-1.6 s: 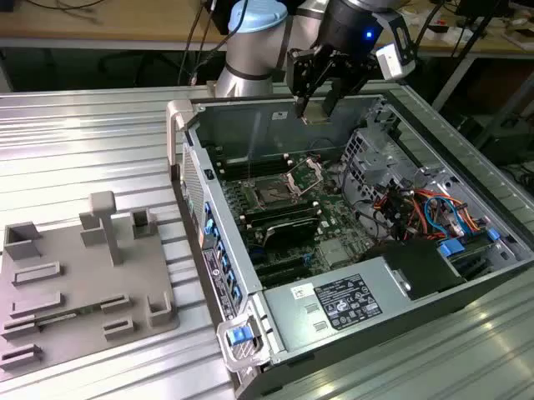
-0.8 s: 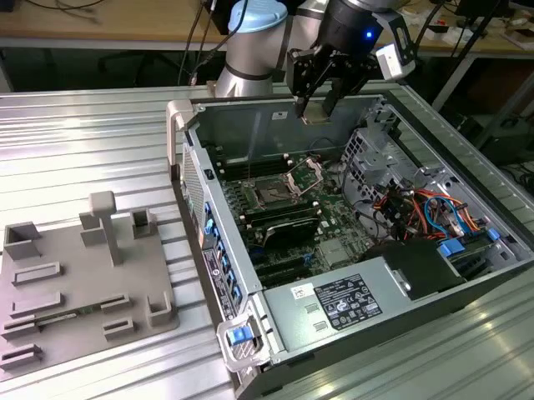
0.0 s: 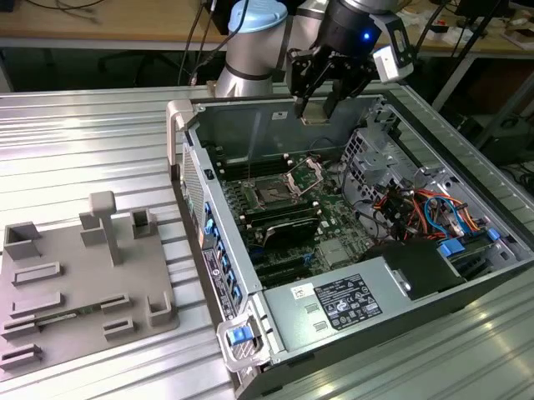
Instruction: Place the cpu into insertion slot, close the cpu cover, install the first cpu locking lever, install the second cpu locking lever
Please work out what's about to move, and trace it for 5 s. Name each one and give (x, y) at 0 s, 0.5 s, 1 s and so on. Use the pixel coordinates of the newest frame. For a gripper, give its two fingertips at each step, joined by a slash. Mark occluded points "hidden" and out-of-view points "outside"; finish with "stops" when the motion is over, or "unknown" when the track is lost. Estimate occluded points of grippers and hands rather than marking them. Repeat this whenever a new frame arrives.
gripper: (325, 112)/(300, 112) (325, 113)/(300, 113) (325, 115)/(299, 113) (325, 115)/(299, 113) (324, 116)/(298, 114) (322, 117)/(296, 115) (322, 119)/(296, 115) stops

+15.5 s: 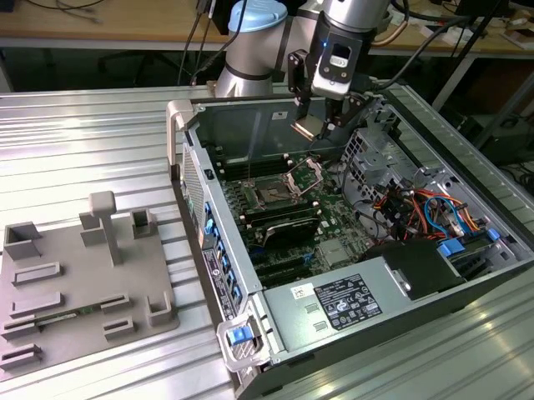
square CPU chip: (309, 127) (309, 128) (309, 128) (309, 129) (309, 129) (308, 129) (303, 130) (301, 132) (300, 134) (298, 139) (296, 143)
gripper: (323, 132)/(303, 117) (323, 133)/(304, 117) (323, 135)/(305, 118) (323, 136)/(307, 119) (322, 136)/(307, 119) (319, 137)/(304, 120) (314, 139)/(300, 120) (315, 140)/(300, 122) (313, 144)/(300, 126) (311, 148)/(299, 130) (309, 152)/(299, 134)

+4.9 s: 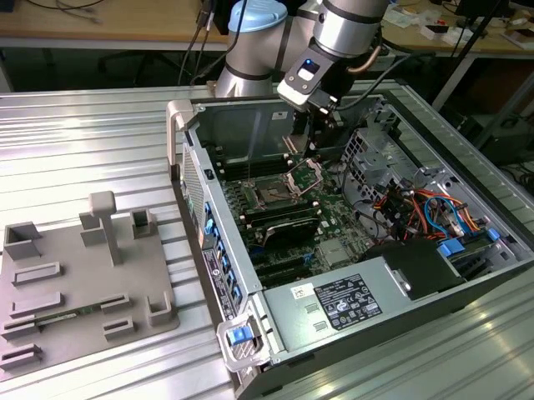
square CPU chip: (296, 143) (296, 144) (296, 144) (296, 145) (295, 149) (293, 153) (293, 154) (293, 154) (292, 156) stops
gripper: (310, 152)/(299, 133) (309, 153)/(299, 134) (309, 153)/(299, 134) (309, 154)/(298, 135) (308, 157)/(297, 139) (306, 161)/(296, 143) (306, 162)/(296, 144) (306, 162)/(296, 144) (305, 163)/(295, 144) stops

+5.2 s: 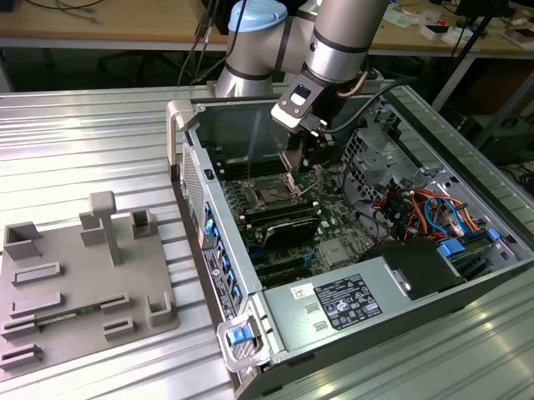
square CPU chip: (291, 159) (291, 160) (291, 160) (291, 160) (290, 163) (287, 167) (285, 171) (284, 174) stops
gripper: (304, 167)/(294, 149) (304, 167)/(294, 149) (304, 167)/(294, 149) (304, 167)/(294, 149) (303, 170)/(293, 152) (302, 173)/(293, 155) (301, 175)/(291, 157) (295, 181)/(286, 163) stops

